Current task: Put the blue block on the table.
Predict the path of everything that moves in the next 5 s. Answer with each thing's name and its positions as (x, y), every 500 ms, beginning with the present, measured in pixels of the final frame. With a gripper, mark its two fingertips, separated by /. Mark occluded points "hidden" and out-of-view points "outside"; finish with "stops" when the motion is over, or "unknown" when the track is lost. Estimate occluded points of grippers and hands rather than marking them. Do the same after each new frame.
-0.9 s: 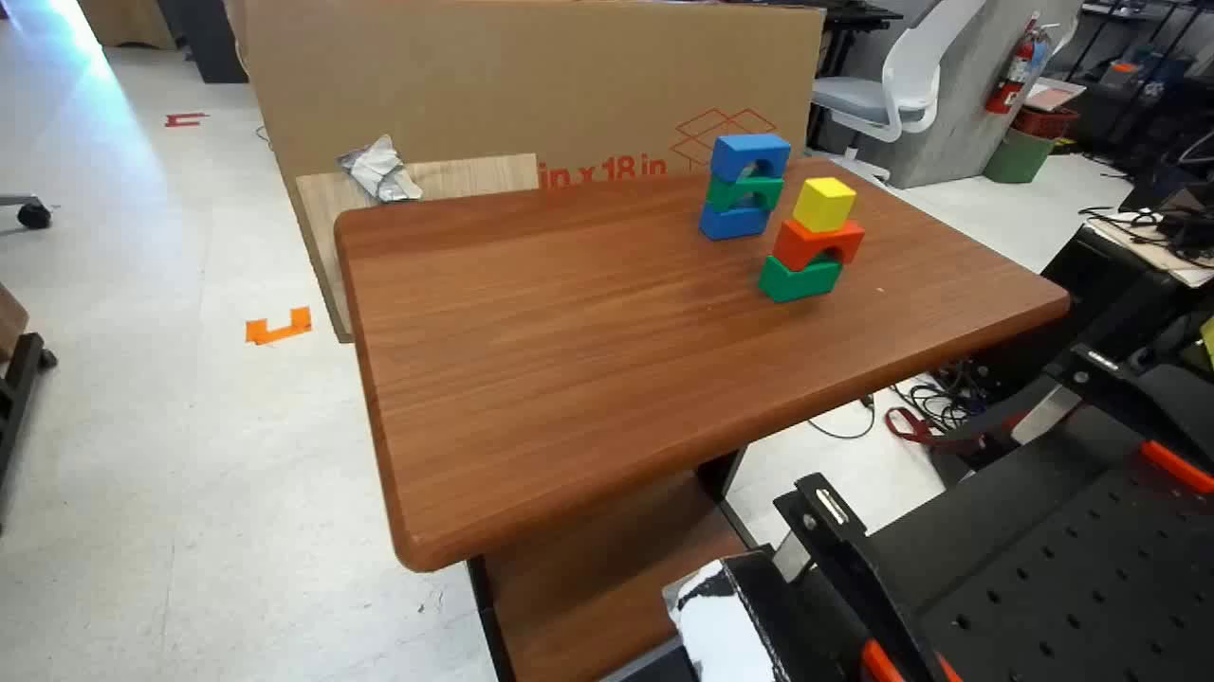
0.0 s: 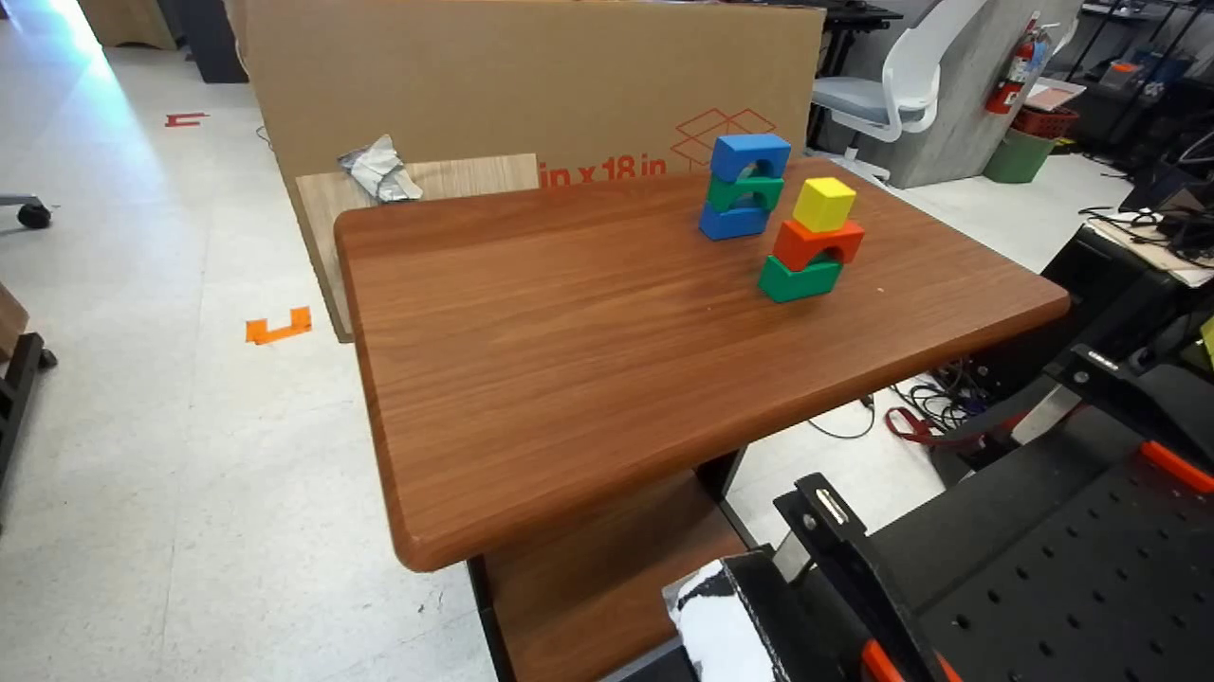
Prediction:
black robot gripper: outside outside outside outside outside outside outside (775, 106)/(867, 94) (755, 125)/(845, 112) (735, 145)/(823, 131) (720, 157)/(803, 142)

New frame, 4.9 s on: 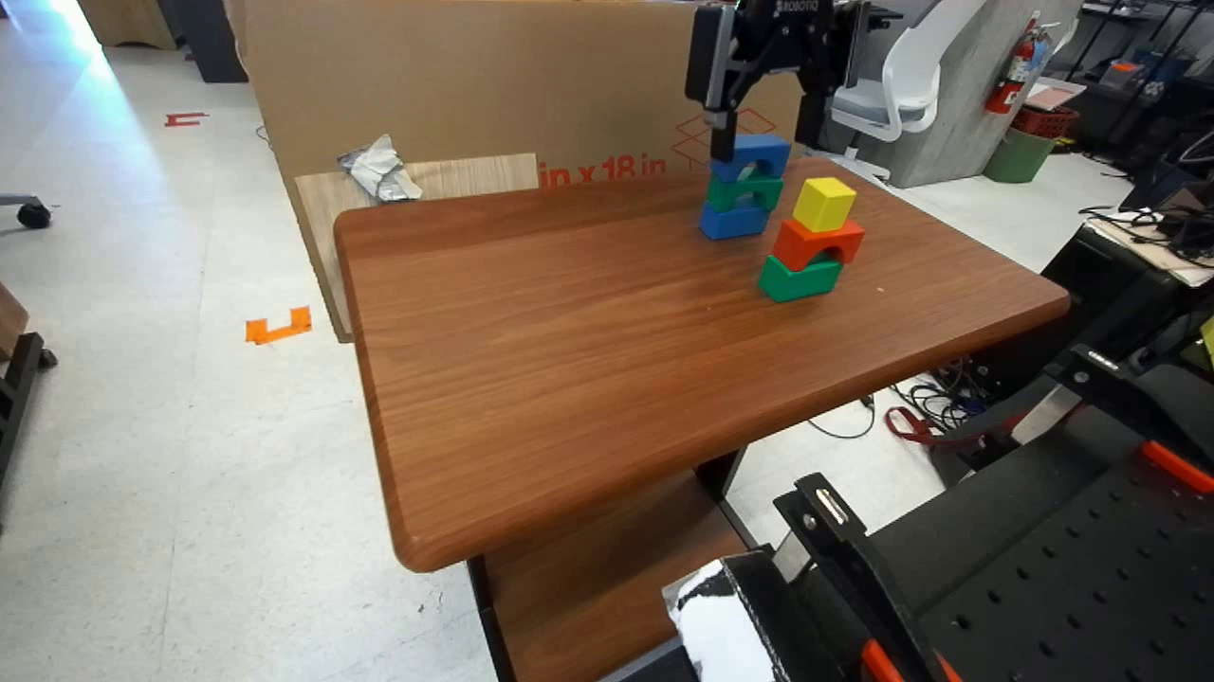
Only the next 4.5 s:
blue arch block: (751, 157) (748, 144) (744, 132) (776, 113) (863, 117) (900, 178) (882, 221) (874, 227) stops
black robot gripper: (721, 159)/(806, 144) (718, 151)/(796, 138) (715, 142)/(785, 131) (746, 126)/(812, 117) (835, 129)/(899, 120) (876, 189)/(934, 179) (855, 224)/(911, 218) (832, 214)/(901, 211) outside outside

